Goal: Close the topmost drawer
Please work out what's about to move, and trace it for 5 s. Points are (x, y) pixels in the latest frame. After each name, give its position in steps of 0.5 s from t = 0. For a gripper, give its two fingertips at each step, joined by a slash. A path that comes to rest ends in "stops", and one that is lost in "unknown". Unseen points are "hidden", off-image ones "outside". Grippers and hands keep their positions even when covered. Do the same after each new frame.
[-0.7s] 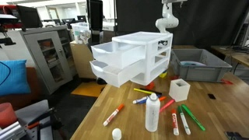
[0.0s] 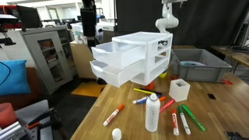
black robot gripper: (91, 51)/(93, 50) (83, 53)/(84, 52) (74, 55)/(76, 55) (69, 57)/(71, 56) (80, 55)/(81, 55) (86, 60)/(88, 59) (93, 63)/(95, 62) (97, 62)/(99, 62) (97, 61)/(98, 60) (98, 61)/(100, 60) (99, 60)/(101, 59)

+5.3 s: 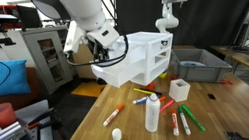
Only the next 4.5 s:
translucent white plastic drawer: (128, 50) (132, 48) (136, 47) (139, 46) (142, 45) stops
black robot gripper: (103, 59)/(105, 58) (110, 58)/(112, 57) (117, 55)/(119, 54) (121, 54)/(123, 53) (125, 53)/(127, 52) (113, 51)/(114, 50) (97, 48)/(99, 48) (79, 46)/(81, 45) (44, 43)/(46, 42) (9, 45)/(13, 44)

